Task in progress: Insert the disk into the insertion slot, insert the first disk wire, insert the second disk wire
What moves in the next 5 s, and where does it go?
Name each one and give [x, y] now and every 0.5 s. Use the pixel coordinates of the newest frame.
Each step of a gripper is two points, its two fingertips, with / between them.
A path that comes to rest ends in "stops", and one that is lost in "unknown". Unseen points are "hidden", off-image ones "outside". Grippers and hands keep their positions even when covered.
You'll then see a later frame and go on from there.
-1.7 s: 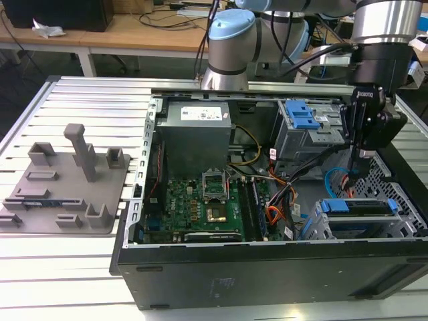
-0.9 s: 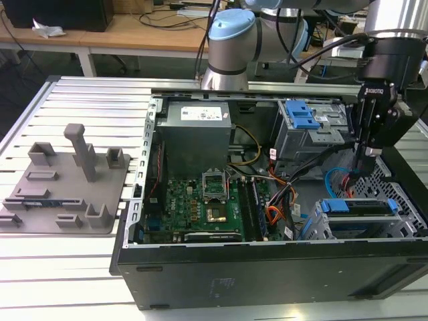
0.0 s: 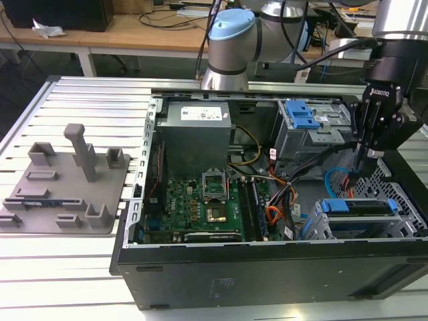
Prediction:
disk power cable with red and orange wires: [348, 183] [349, 182] [349, 182] [350, 182] [352, 181] [353, 181] [354, 181] [355, 181] stops
gripper: [362, 168]/[364, 170] [361, 165]/[364, 167] [361, 164]/[363, 166] [363, 165]/[365, 167] [364, 167]/[366, 169] [368, 169]/[370, 172] [368, 169]/[370, 172] [371, 172]/[373, 175] [372, 174]/[374, 177] [374, 176]/[376, 180] [374, 179]/[376, 182]

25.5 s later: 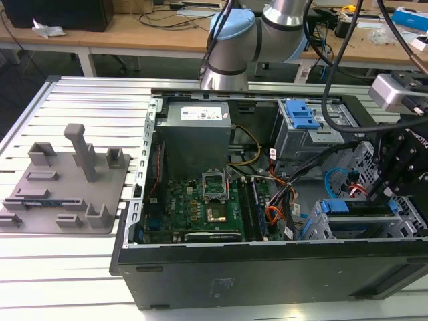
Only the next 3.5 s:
gripper: [374, 195]/[376, 199] [373, 196]/[375, 200] [374, 197]/[376, 200] [374, 197]/[376, 201] [378, 192]/[380, 196] [383, 184]/[385, 187] [380, 178]/[382, 181] [380, 178]/[382, 182]

